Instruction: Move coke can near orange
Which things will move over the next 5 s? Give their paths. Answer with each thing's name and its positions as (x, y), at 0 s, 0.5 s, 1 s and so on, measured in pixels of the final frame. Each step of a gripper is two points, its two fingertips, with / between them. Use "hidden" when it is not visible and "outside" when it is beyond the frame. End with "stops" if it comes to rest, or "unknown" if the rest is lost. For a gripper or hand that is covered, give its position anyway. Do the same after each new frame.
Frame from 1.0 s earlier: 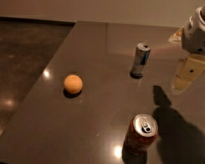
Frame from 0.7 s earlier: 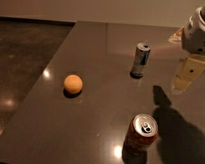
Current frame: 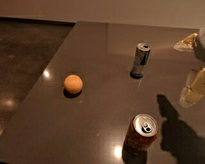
red coke can: (141, 135) (141, 135) (141, 135) (141, 135) (140, 139) (136, 126) (124, 110) (107, 99) (92, 95) (87, 96) (84, 96)
robot gripper with beige fingers: (175, 48)/(183, 105) (165, 69)/(180, 139) (150, 86)/(168, 163) (139, 101)/(153, 163) (134, 116)/(139, 155) (130, 106)/(134, 140) (119, 90)/(121, 120) (101, 81)/(103, 107) (87, 78)/(87, 101) (82, 79)/(81, 101) (80, 79)/(78, 101)

